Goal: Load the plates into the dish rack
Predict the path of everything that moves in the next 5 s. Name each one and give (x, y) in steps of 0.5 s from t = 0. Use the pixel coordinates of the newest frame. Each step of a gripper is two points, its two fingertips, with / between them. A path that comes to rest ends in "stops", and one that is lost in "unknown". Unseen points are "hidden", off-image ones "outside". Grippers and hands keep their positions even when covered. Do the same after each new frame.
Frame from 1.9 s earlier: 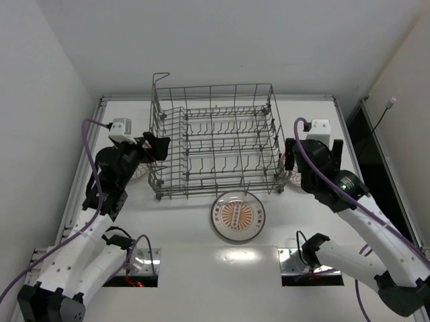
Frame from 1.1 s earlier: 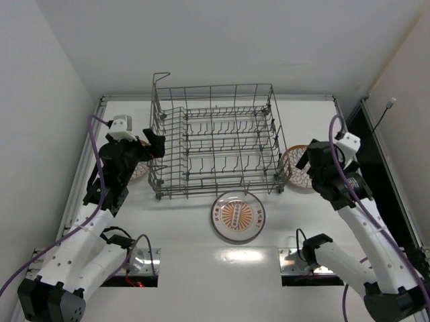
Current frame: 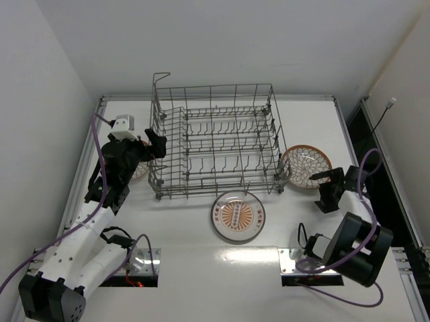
brown-rimmed floral plate: (306, 166) (307, 166) (312, 165) (334, 150) (320, 134) (293, 130) hidden (269, 134) (267, 134) (264, 141) (265, 140)
robot's right gripper: (311, 178)/(316, 199) (308, 181)/(309, 187) (316, 184)/(316, 184) (339, 172)/(339, 172) (340, 150)/(340, 150) (298, 146)/(299, 147) (297, 138)/(297, 138) (285, 138)/(285, 138) (283, 140)/(284, 141) (278, 147)/(279, 147) (279, 152)/(279, 152)

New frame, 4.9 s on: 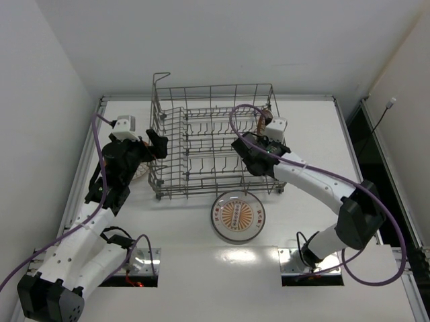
brown-rimmed floral plate: (266, 138) (259, 147) (264, 149) stops
orange sunburst plate: (238, 217) (238, 217) (238, 217) (238, 217) (238, 217) (238, 217) (238, 217) (238, 217) (237, 215) (238, 213) (245, 198)
robot's right gripper: (279, 152)/(280, 152) (271, 160)/(271, 160) (271, 164)/(272, 164) (262, 155)/(287, 160) (280, 167)/(303, 175) (258, 210)/(267, 219) (259, 220)/(271, 231) (254, 218)/(264, 227) (256, 223)/(256, 223) (260, 222)/(260, 222) (264, 188)/(265, 188)

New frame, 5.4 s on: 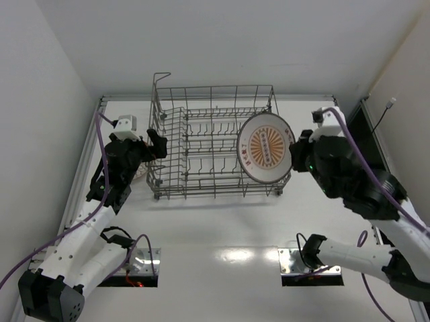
orange sunburst plate: (266, 148) hidden (255, 142) (255, 144) (255, 148) stops
robot's left gripper: (142, 139)/(166, 138) (142, 140)/(166, 138) (142, 140)/(166, 138) (142, 140)/(166, 138) (142, 140)/(166, 138) (140, 140)/(164, 137) (114, 152)/(135, 138) (110, 185)/(119, 164) (120, 190)/(123, 172) (124, 185)/(125, 170) (129, 175)/(129, 175)
robot's right gripper: (290, 145)/(290, 145) (269, 136)/(269, 136) (265, 130)/(265, 130) (259, 142)/(259, 142) (263, 144)/(266, 144) (252, 141)/(277, 140) (270, 139)/(297, 140) (266, 158)/(292, 155) (265, 168)/(289, 164) (263, 172)/(288, 167) (265, 174)/(290, 169)

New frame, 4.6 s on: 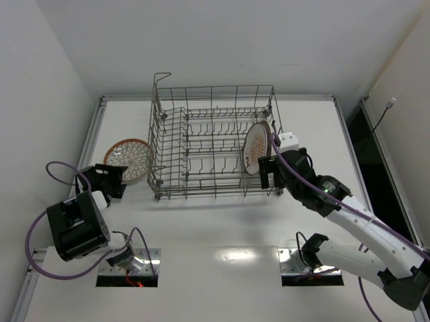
brown-rimmed floral plate: (128, 160) (130, 158) (106, 139) (108, 119) (154, 105) (198, 128) (212, 131) (219, 132) (239, 140) (254, 133) (254, 138)
robot's left gripper: (125, 183)/(126, 168) (128, 174)/(128, 174) (99, 157)/(99, 156) (103, 141)/(103, 141) (136, 123)/(137, 123) (186, 144)/(186, 144) (194, 143)/(194, 142) (200, 146)/(201, 146) (199, 139)/(213, 133) (150, 126)/(173, 120) (108, 157)/(133, 146)
robot's right gripper: (263, 172)/(288, 167) (267, 174)/(292, 169) (264, 177)/(288, 171) (256, 181)/(279, 173) (230, 149)/(251, 139) (228, 135)/(249, 127) (231, 135)/(251, 132) (241, 132)/(241, 132) (258, 138)/(259, 138) (280, 127)/(281, 128) (271, 136)/(272, 136)

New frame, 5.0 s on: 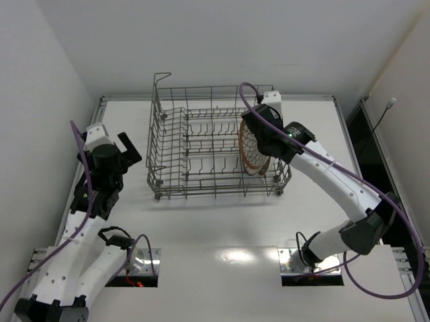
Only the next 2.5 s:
brown-rimmed floral plate: (254, 139) (247, 138) (242, 141) (240, 145) (241, 149) (241, 149)
robot's left gripper: (106, 158)/(131, 147) (103, 168)/(127, 156) stops
robot's right gripper: (271, 135)/(273, 135) (260, 134)/(261, 133) (247, 133)/(248, 133) (246, 144)/(247, 144) (237, 141)/(263, 139) (267, 130)/(298, 130)

